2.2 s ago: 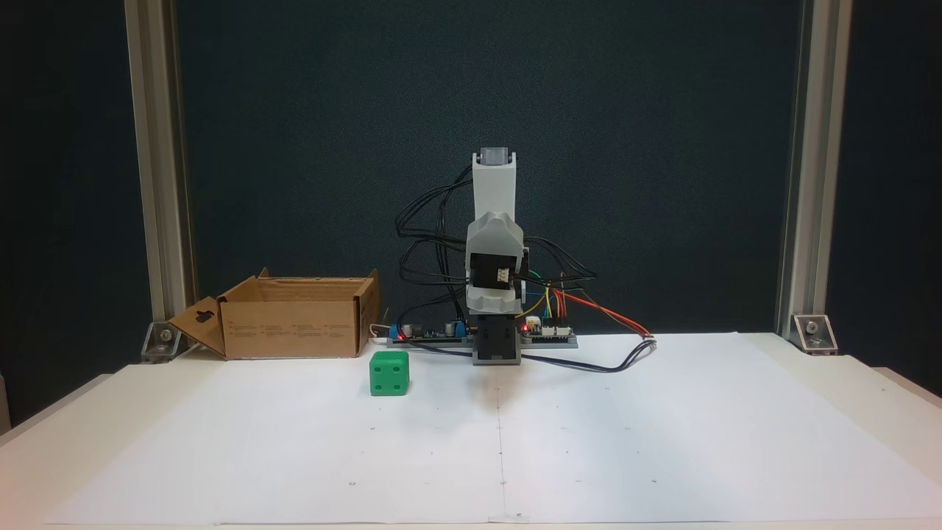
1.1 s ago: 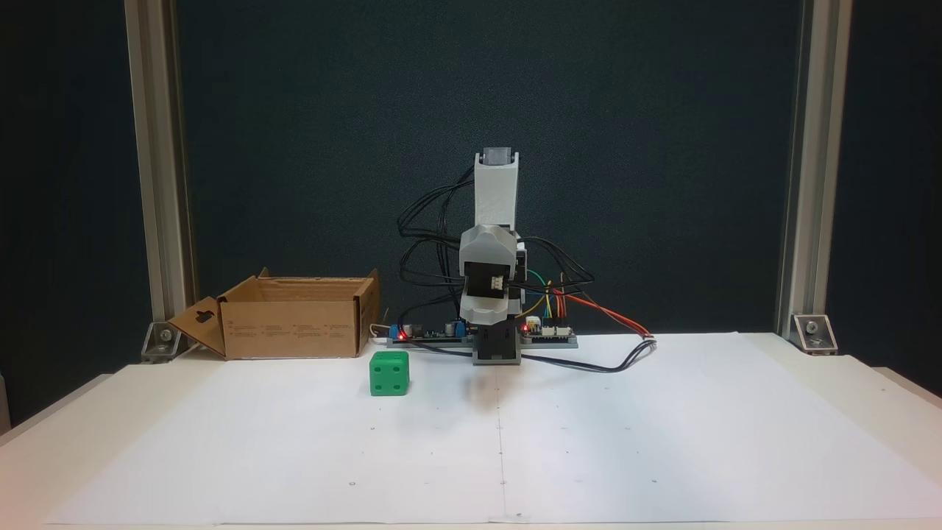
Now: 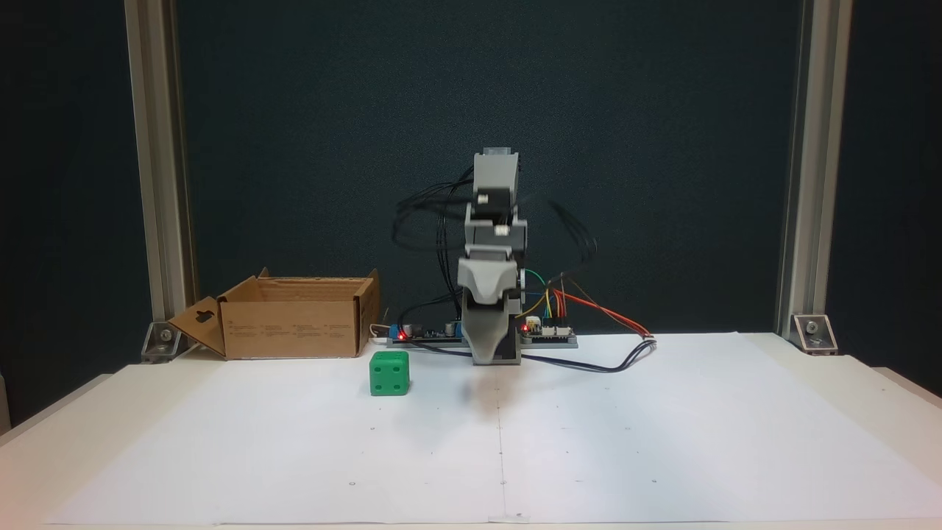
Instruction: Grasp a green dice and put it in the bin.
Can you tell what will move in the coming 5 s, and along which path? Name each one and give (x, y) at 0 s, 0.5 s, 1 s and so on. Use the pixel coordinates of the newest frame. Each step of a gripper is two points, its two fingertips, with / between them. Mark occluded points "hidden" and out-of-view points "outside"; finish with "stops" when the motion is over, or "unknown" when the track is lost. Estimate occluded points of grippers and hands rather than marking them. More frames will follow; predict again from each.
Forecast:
grey robot gripper: (483, 362)/(484, 358) (467, 320)/(473, 319) (446, 272)/(458, 277) (414, 274)/(428, 276) (389, 290)/(408, 287) (371, 305)/(394, 302) (377, 330)/(399, 322) (380, 331)/(400, 323) (387, 343)/(402, 334) (384, 366)/(399, 356) (374, 378)/(393, 367)

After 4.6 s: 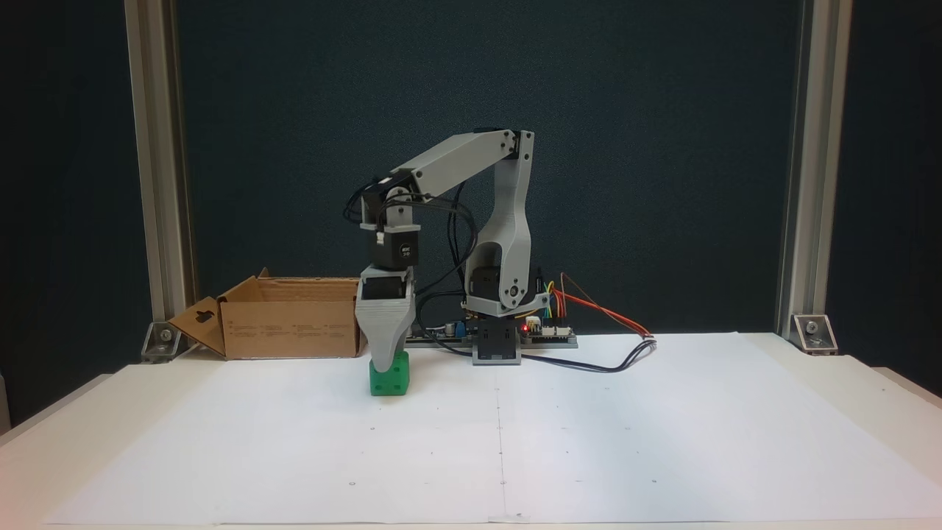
green dice: (389, 372) (389, 372) (389, 372) (389, 372) (389, 372) (389, 372) (389, 372) (392, 371) (395, 326) (399, 253) (348, 262)
grey robot gripper: (381, 371)/(397, 361) (372, 380)/(391, 368) (374, 385)/(393, 373) (376, 389)/(394, 377) (379, 392)/(395, 379) (381, 394)/(395, 380) (384, 395)/(395, 380) (387, 393)/(398, 378) (388, 346)/(402, 335) (387, 271)/(408, 265) (330, 274)/(364, 273)

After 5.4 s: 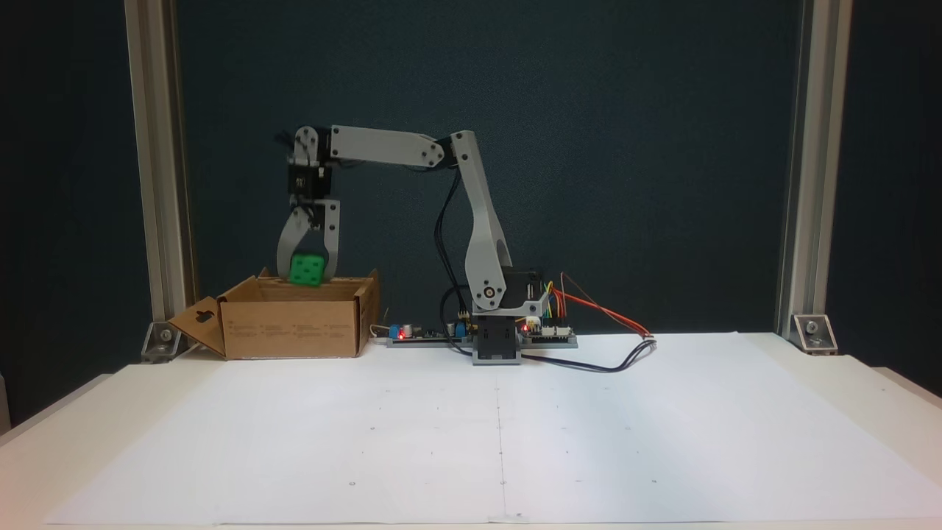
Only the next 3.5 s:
grey robot gripper: (284, 277)/(328, 280) (244, 252)/(293, 272) (204, 228)/(258, 265) (260, 248)/(303, 281) (379, 299)/(400, 314) (497, 350)/(497, 346) (498, 303)/(498, 310) (499, 274)/(499, 289)

